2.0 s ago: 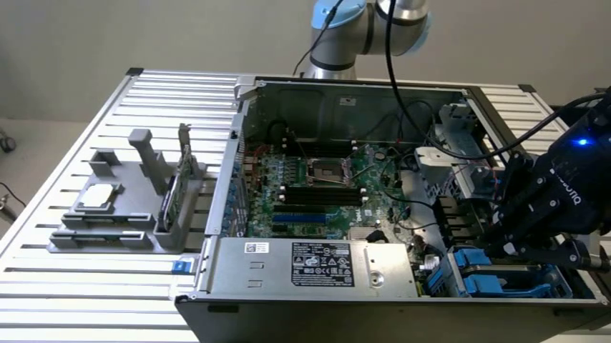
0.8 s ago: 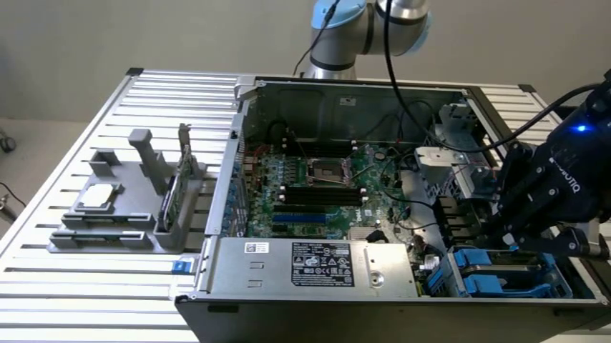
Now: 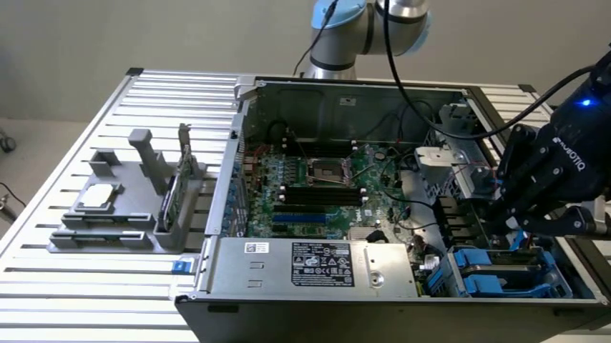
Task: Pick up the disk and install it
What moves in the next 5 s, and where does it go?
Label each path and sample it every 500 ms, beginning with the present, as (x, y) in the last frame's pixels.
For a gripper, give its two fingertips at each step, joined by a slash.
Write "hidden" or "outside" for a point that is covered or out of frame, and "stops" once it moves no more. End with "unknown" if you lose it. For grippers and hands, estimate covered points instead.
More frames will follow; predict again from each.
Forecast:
gripper: (493, 236)/(488, 224) (491, 228)/(486, 217) (493, 225)/(489, 214) (499, 225)/(494, 214) (504, 226)/(499, 215) (508, 226)/(503, 215) (510, 226)/(505, 216) (510, 227)/(505, 216) (508, 229)/(504, 218) stops

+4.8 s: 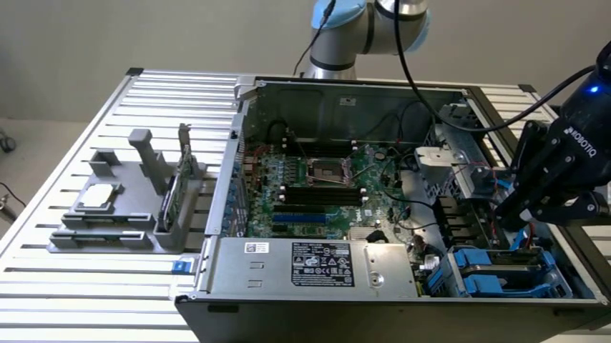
gripper: (507, 230)/(502, 220) (505, 228)/(503, 223) (504, 228)/(502, 223) (501, 228)/(499, 223) (501, 229)/(499, 224) (500, 230)/(498, 225) (501, 232)/(499, 227) (502, 235)/(500, 230) (502, 237)/(501, 232) (503, 241)/(501, 236) (504, 244)/(502, 239)

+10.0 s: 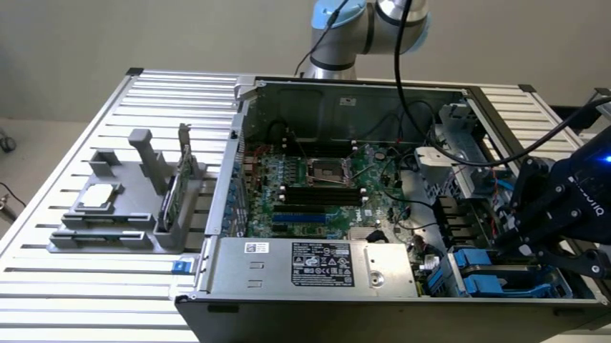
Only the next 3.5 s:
gripper: (503, 255)/(501, 249) (503, 256)/(501, 251) (502, 258)/(500, 252) (501, 258)/(499, 253) (501, 258)/(499, 251) (508, 256)/(503, 243) (501, 254)/(496, 241) (493, 253)/(487, 240)

